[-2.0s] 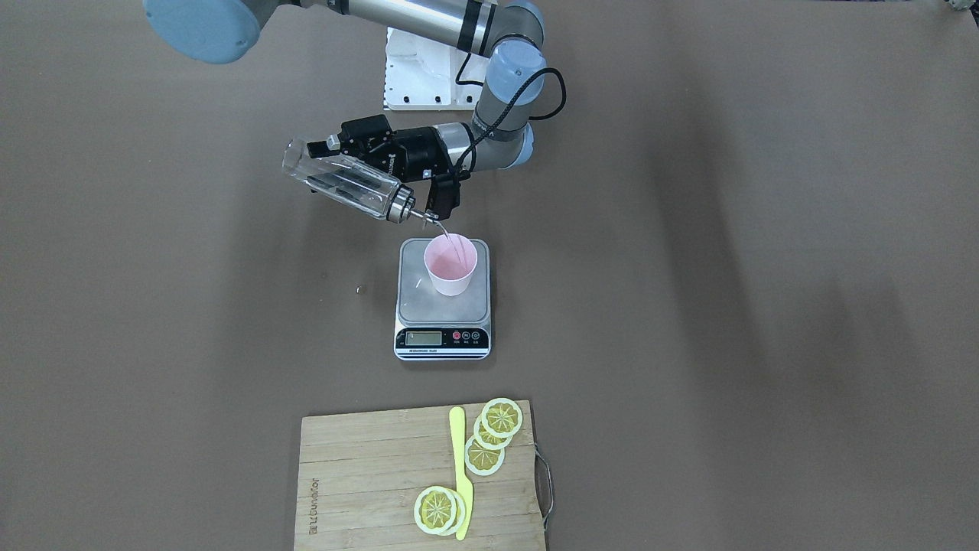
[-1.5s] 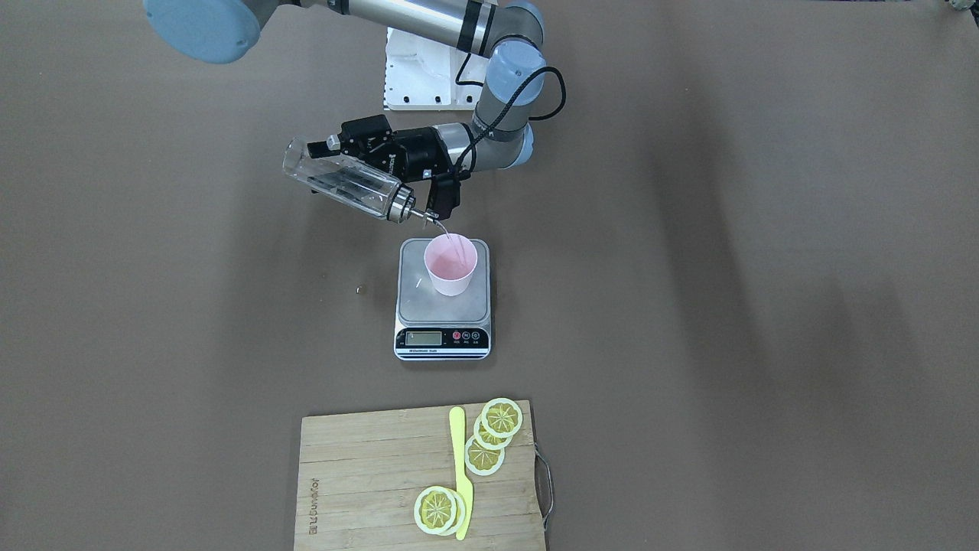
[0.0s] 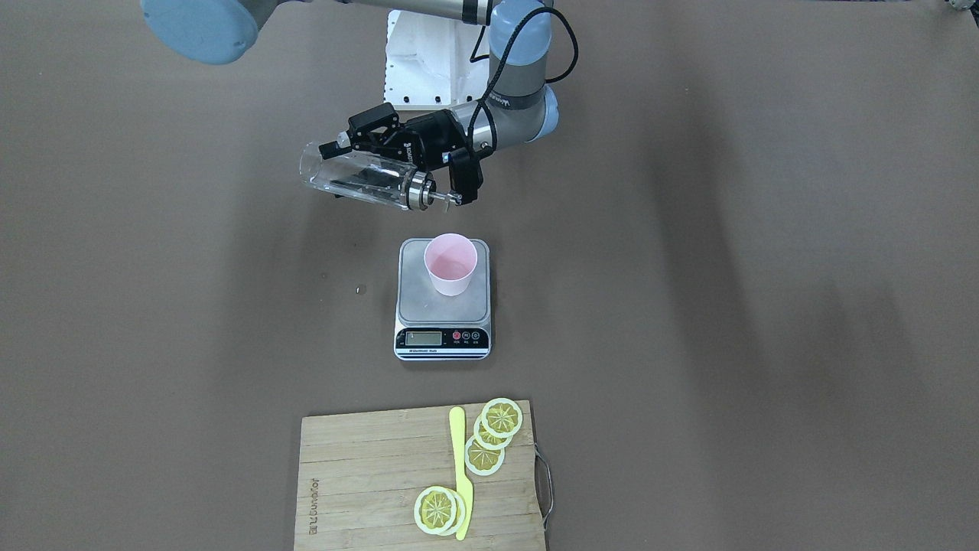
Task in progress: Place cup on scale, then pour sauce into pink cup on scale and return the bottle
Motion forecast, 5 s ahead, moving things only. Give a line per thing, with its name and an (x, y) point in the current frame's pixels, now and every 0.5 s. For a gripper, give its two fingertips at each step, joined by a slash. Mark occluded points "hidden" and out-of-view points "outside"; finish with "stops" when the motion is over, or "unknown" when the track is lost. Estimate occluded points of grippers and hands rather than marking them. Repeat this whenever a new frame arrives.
clear glass bottle with metal spout: (367, 178) (327, 160) (286, 143) (245, 141) (200, 170) (156, 200) (137, 234) (135, 270) (132, 307) (153, 306) (182, 303)
robot's right gripper: (330, 188)/(320, 153) (321, 190)/(300, 155) (296, 179)/(259, 148) (253, 170)/(200, 147) (229, 203)/(169, 192) (179, 232)/(115, 231) (166, 268)/(104, 276) (175, 295)/(119, 307) (179, 323)/(129, 334) (209, 319)/(164, 329) (234, 322)/(190, 331)

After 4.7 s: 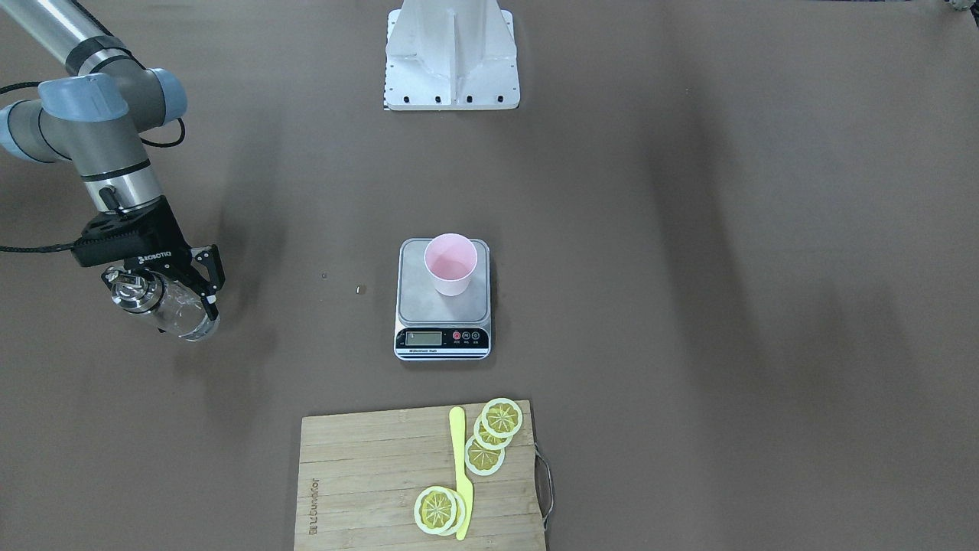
clear glass bottle with metal spout: (162, 305) (195, 302) (226, 300) (235, 296) (244, 292) (250, 289) stops
robot's right gripper: (219, 318)/(175, 328) (244, 322)/(199, 330) (263, 315)/(220, 323) (273, 310)/(231, 318) (277, 306)/(236, 313) (283, 305)/(242, 311) (286, 303)/(241, 309) (291, 299)/(233, 306) (289, 298)/(231, 305) (290, 275)/(233, 283) (293, 232)/(238, 240)

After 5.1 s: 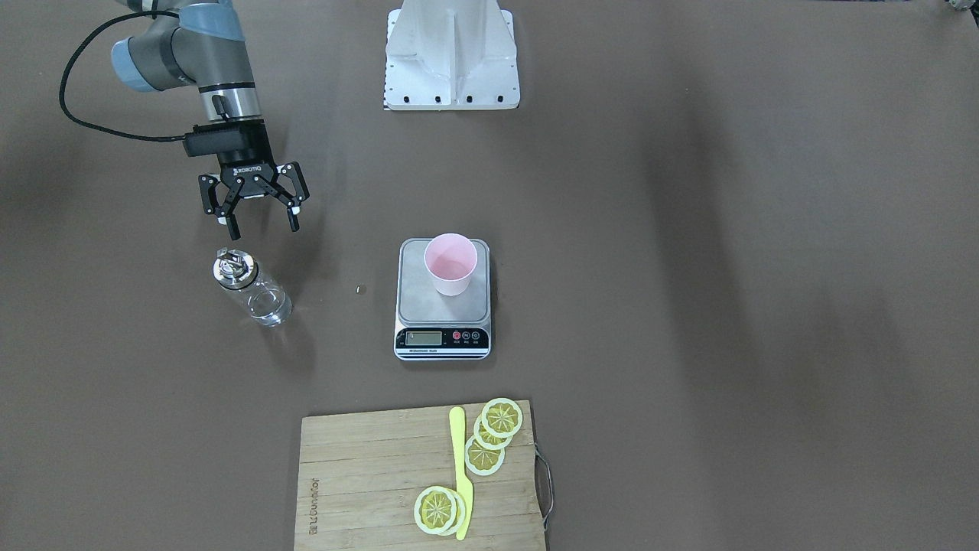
robot's right gripper: (295, 224)/(241, 232) (261, 197)/(205, 205) (193, 212)/(131, 221) (25, 235)/outside outside outside outside outside outside stops

